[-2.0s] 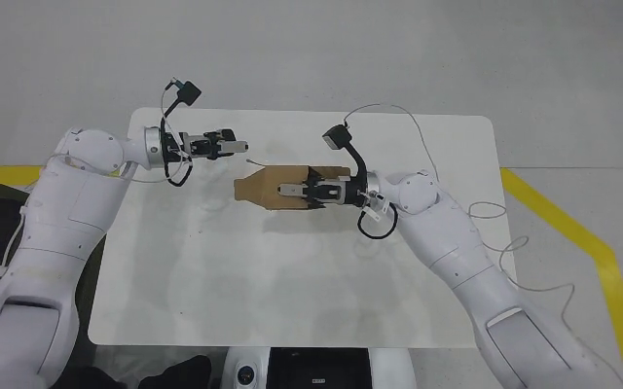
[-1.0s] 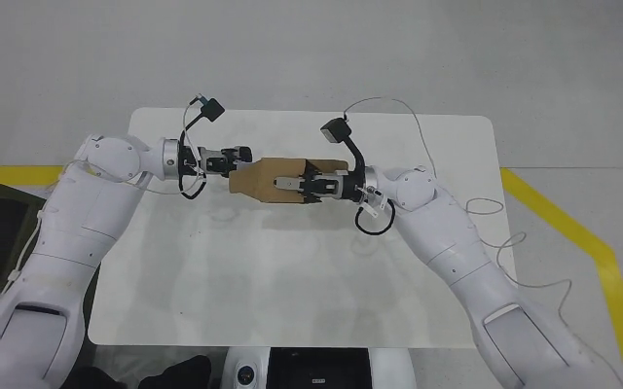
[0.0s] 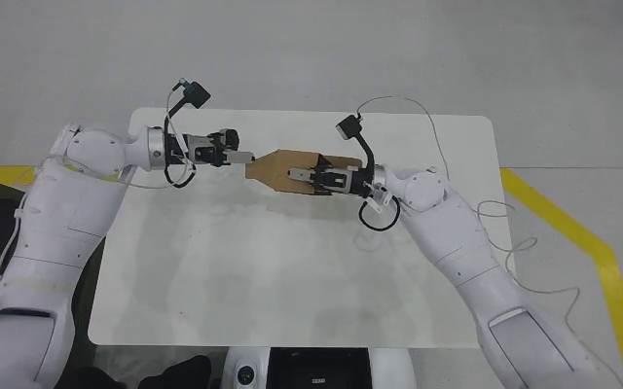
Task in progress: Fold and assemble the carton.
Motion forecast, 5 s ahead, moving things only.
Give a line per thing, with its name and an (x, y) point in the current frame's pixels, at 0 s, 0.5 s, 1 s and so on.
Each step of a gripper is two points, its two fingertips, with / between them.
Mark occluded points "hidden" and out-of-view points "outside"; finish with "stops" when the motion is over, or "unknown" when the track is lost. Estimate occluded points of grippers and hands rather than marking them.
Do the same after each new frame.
brown cardboard carton: (299, 172) (294, 175) (291, 176) (290, 174) (287, 176) (287, 178) (287, 179) (288, 181) (292, 188) (296, 195) (299, 201)
robot's left gripper: (237, 142)/(252, 159) (235, 145)/(255, 161) (241, 147)/(260, 167) (246, 152)/(264, 173) (250, 157)/(266, 177) (254, 160)/(268, 180) (257, 161)/(265, 177) (262, 163)/(268, 177) (258, 160)/(265, 174) (242, 152)/(254, 179) (245, 156)/(259, 204)
robot's right gripper: (288, 172)/(288, 172) (282, 176)/(282, 175) (276, 177)/(276, 177) (276, 174)/(276, 174) (271, 178)/(271, 178) (272, 178)/(272, 178) (275, 180)/(275, 180) (274, 181)/(274, 181) (280, 184)/(280, 184) (278, 200)/(278, 200) (283, 200)/(284, 201)

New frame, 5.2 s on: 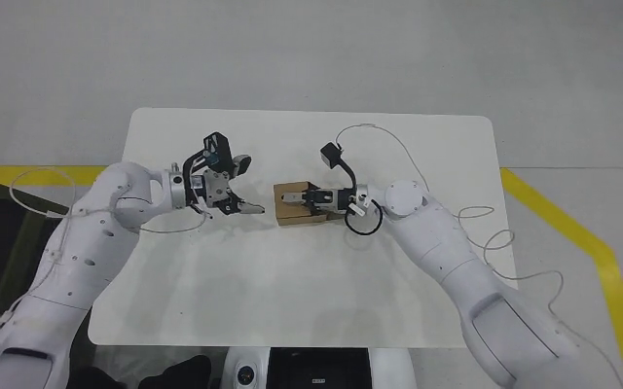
robot's left gripper: (249, 161)/(263, 214) (257, 165)/(268, 225) (267, 174)/(277, 232) (272, 172)/(287, 228) (274, 175)/(289, 230) (277, 180)/(289, 235) (278, 182)/(289, 238) stops
robot's right gripper: (283, 196)/(287, 201) (290, 193)/(297, 201) (306, 193)/(313, 195) (328, 211)/(328, 211) (323, 218)/(323, 218) (309, 214)/(309, 214) (301, 213)/(301, 213) (305, 211)/(305, 211) (321, 207)/(321, 207) (302, 211)/(302, 211) (295, 212)/(295, 212)

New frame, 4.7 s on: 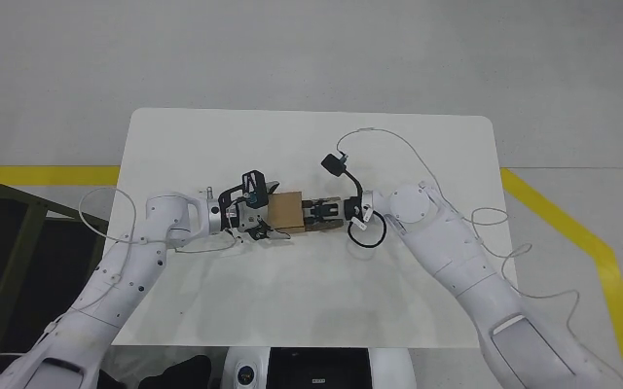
robot's right gripper: (296, 213)/(296, 213) (303, 207)/(303, 207) (329, 202)/(337, 203) (335, 212)/(345, 214) (319, 216)/(327, 217) (306, 214)/(314, 213) (304, 209)/(311, 209) (305, 208)/(309, 209) (306, 209)/(311, 210) (307, 212)/(313, 212) (302, 212)/(307, 212)

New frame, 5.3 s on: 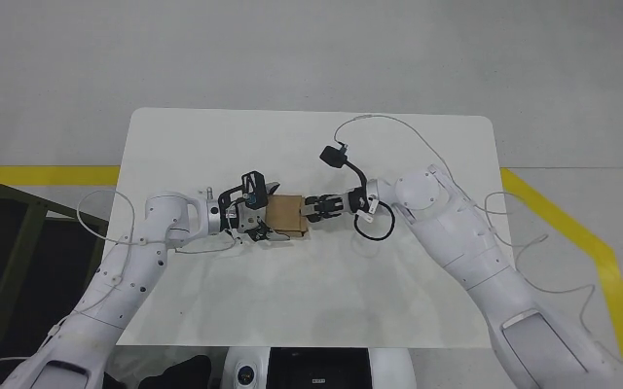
robot's left gripper: (277, 185)/(288, 241) (278, 186)/(288, 242) (277, 186)/(288, 242) (277, 186)/(288, 242) (277, 186)/(288, 242) (276, 181)/(288, 238) (246, 146)/(268, 200) (214, 119)/(245, 163) (191, 94)/(224, 137) stops
robot's right gripper: (298, 211)/(303, 210) (300, 207)/(308, 206) (316, 216)/(316, 216) (304, 223)/(304, 223) (299, 222)/(299, 222) (307, 213)/(308, 213) (345, 191)/(351, 176) (388, 161)/(410, 130) (411, 132)/(455, 93) stops

